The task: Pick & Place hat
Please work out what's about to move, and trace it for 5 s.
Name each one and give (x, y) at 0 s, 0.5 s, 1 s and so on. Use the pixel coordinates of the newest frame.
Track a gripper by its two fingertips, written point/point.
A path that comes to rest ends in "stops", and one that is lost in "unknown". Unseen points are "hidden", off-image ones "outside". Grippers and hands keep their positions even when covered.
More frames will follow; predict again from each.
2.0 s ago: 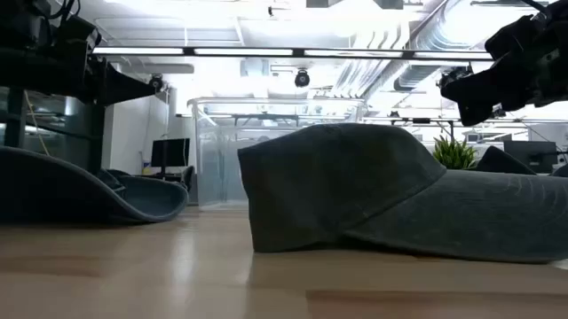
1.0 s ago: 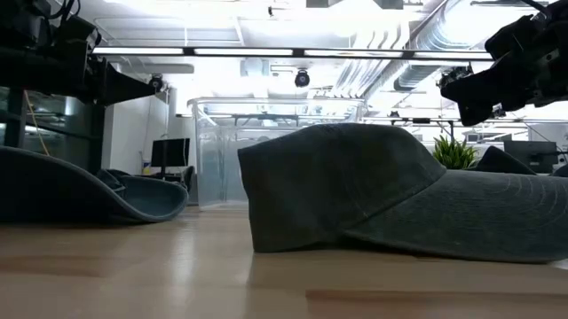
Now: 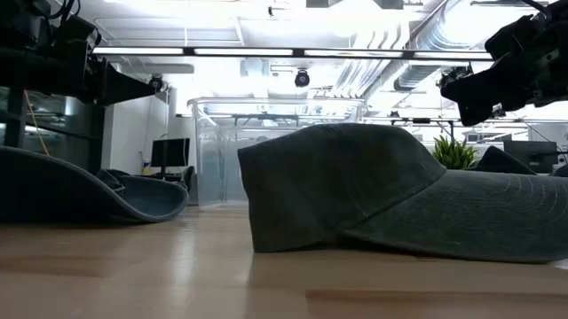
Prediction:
robot's left gripper: (157, 93)/(157, 93) (157, 93)/(157, 93) (157, 92)/(157, 92) (157, 91)/(157, 91) (157, 93)/(157, 93) (153, 95)/(156, 81) (141, 75)/(151, 53) (142, 51)/(159, 34) (148, 58)/(169, 48) (161, 110)/(178, 98) (180, 139)/(194, 128)

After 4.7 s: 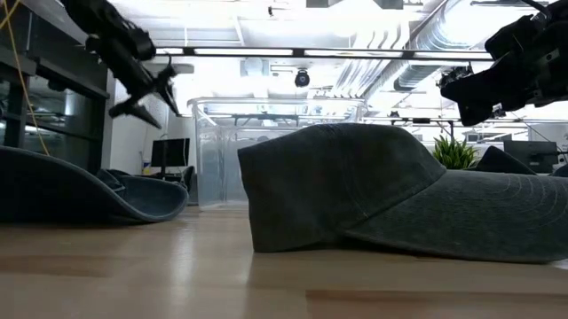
gray baseball cap: (162, 187) (162, 187) (162, 187) (162, 187) (162, 187) (163, 187) (165, 188) (169, 172) (173, 156) (204, 125) (242, 91)
robot's left gripper: (162, 128)/(180, 116) (188, 134)/(199, 127) (172, 145)/(189, 136) (174, 152)/(194, 145) (179, 177)/(201, 170) (183, 184)/(203, 178) (192, 183)/(193, 182) (192, 167)/(192, 167) (190, 127)/(190, 127) (206, 65)/(207, 65) (249, 29)/(249, 29)

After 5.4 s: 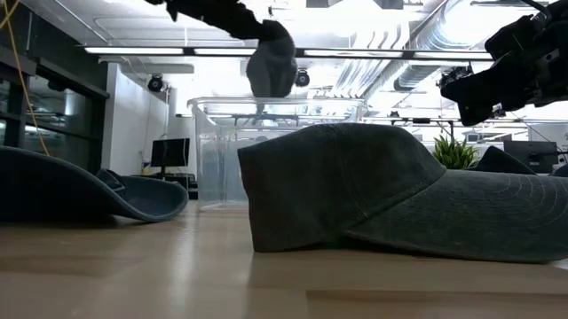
gray baseball cap: (272, 64) (292, 79) (303, 95) (305, 103) (304, 108) (304, 117) (304, 118) (301, 135) (296, 154) stops
robot's left gripper: (274, 36)/(274, 36) (293, 47)/(293, 47) (305, 69)/(305, 69) (307, 76)/(307, 76) (310, 75)/(311, 79) (313, 74)/(315, 78) (313, 74)/(315, 78) (307, 67)/(316, 78) (308, 32)/(322, 45) (284, 39)/(299, 38) (259, 47)/(273, 38)

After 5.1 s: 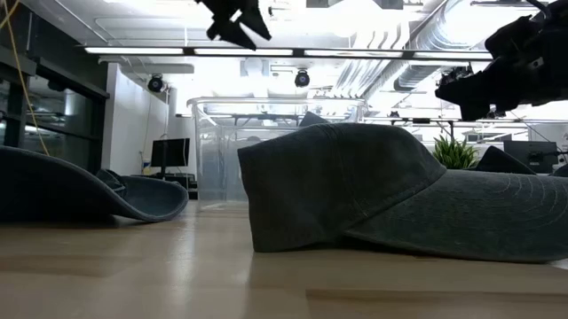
dark green baseball cap: (399, 195) (399, 195) (399, 195) (399, 195) (399, 195) (399, 195) (399, 195) (399, 195) (399, 195) (396, 195) (385, 194)
robot's left gripper: (256, 49)/(269, 39) (239, 48)/(255, 29) (233, 37)/(248, 16) (223, 26)/(238, 2) (206, 28)/(220, 7) (195, 28)/(208, 9) (169, 20)/(180, 1) (166, 18)/outside (166, 18)/outside stops
robot's right gripper: (438, 91)/(435, 94) (438, 87)/(436, 93) (441, 71)/(438, 78) (442, 17)/(438, 24) outside outside outside outside (554, 152)/outside (507, 150)/(544, 199) (488, 132)/(526, 185)

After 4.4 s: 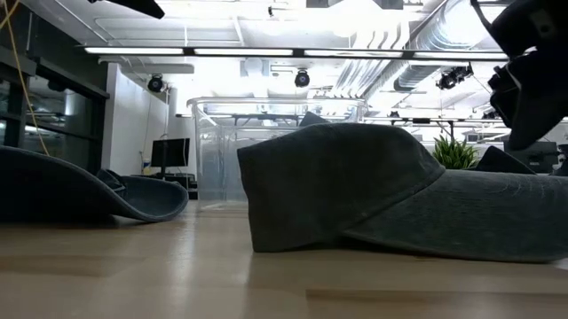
dark green baseball cap: (399, 195) (387, 195) (376, 194) (333, 192) (295, 191) (261, 169) (256, 103) (276, 19) hidden hidden hidden
robot's left gripper: (167, 17)/outside (168, 17)/outside (168, 16)/outside (168, 17)/outside (167, 17)/outside (169, 15)/outside (176, 6)/outside outside outside outside outside
robot's right gripper: (513, 153)/(550, 202) (477, 131)/(511, 182) (537, 167)/outside (426, 189)/(468, 246) (399, 175)/(410, 194) (377, 122)/(377, 123) (339, 2)/(339, 4) outside outside outside outside

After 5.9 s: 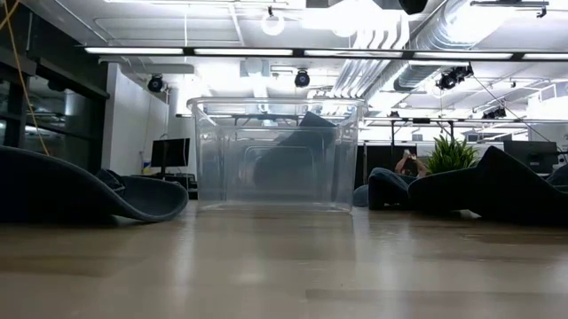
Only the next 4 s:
dark green baseball cap: hidden hidden hidden (293, 10) (263, 22) (259, 25) (258, 25) (260, 21) (262, 18)
robot's right gripper: outside outside outside outside/(384, 5) outside outside outside (272, 1)/outside outside

